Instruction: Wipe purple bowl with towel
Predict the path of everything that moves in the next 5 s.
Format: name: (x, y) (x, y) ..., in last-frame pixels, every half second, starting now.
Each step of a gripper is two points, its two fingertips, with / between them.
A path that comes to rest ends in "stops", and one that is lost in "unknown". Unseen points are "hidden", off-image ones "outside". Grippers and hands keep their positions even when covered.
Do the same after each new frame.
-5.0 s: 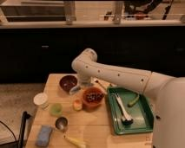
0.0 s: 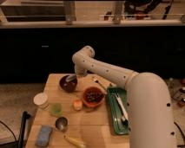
small grey towel: (72, 78) (70, 79) (68, 81) (66, 80) (60, 81) (59, 84) (64, 85) (65, 81) (62, 79) (61, 81) (64, 86)
robot's right gripper: (78, 76)/(77, 75) (76, 76)/(76, 76) (72, 79)/(72, 78) (71, 77)/(70, 76) (63, 77)/(63, 76) (62, 82)/(62, 81) (69, 83)/(68, 82) (70, 78)/(70, 77) (67, 75)/(66, 74) (64, 79)/(63, 78) (67, 83)/(67, 82)

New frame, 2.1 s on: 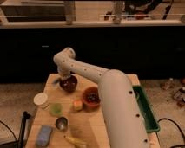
small grey towel: (59, 81) (59, 85) (66, 86) (65, 80) (61, 78) (60, 82) (65, 86) (68, 83) (65, 81) (64, 82) (67, 84)
robot's right gripper: (62, 78)/(62, 77) (63, 83)/(62, 82) (70, 82)/(70, 81) (70, 77)/(70, 76) (65, 76)/(65, 75) (64, 80)/(63, 79) (70, 83)/(69, 82) (74, 80)/(73, 79) (69, 77)/(69, 76) (65, 79)/(65, 78) (70, 82)/(70, 81)

